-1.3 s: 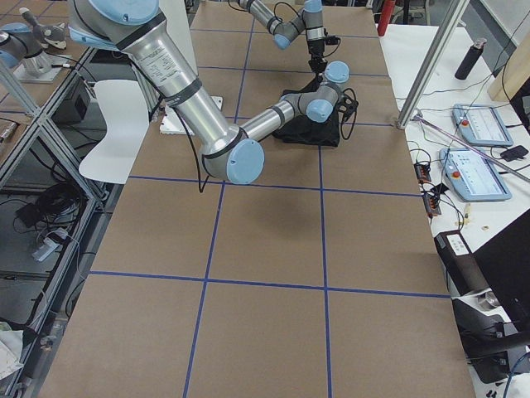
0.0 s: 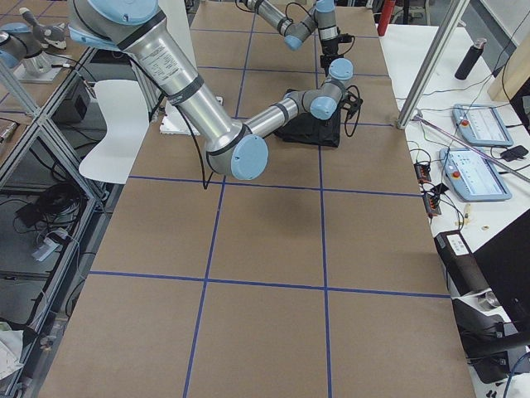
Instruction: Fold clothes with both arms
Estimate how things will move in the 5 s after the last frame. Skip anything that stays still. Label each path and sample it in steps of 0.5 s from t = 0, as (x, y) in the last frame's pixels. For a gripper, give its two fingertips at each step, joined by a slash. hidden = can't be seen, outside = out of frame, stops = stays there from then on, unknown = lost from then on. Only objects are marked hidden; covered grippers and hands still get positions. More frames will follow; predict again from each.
robot's right gripper: (335, 112)/(325, 125) (324, 110)/(315, 125) (317, 116)/(313, 131) (314, 120)/(313, 134) (308, 124)/(309, 135) (307, 127)/(308, 136) (309, 132)/(309, 133) (311, 131)/(311, 131) (317, 125)/(317, 125) (321, 130)/(321, 130) (325, 130)/(325, 131)

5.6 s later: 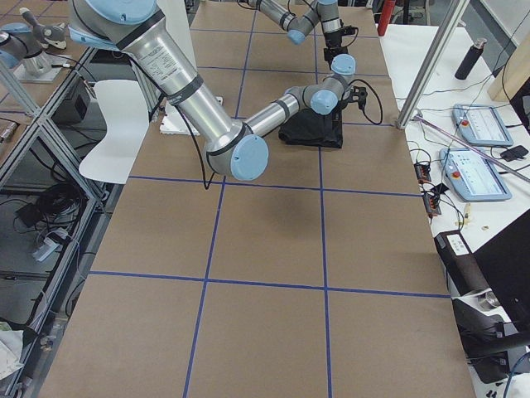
robot's left gripper: (332, 71)/(343, 71) (330, 56)/(336, 57) (329, 34)/(332, 38) (328, 15)/(327, 22) (324, 0)/(322, 7) outside outside outside/(312, 2) outside outside/(299, 2) outside/(298, 3)
robot's right gripper: (335, 113)/(335, 129) (350, 122)/(349, 141) (354, 164)/(358, 183) (348, 207)/(355, 228) (334, 231)/(340, 255) (313, 245)/(317, 271) (304, 251)/(307, 278) (301, 255)/(303, 282) (294, 255)/(295, 282) (284, 258)/(282, 286) (281, 260)/(279, 288)

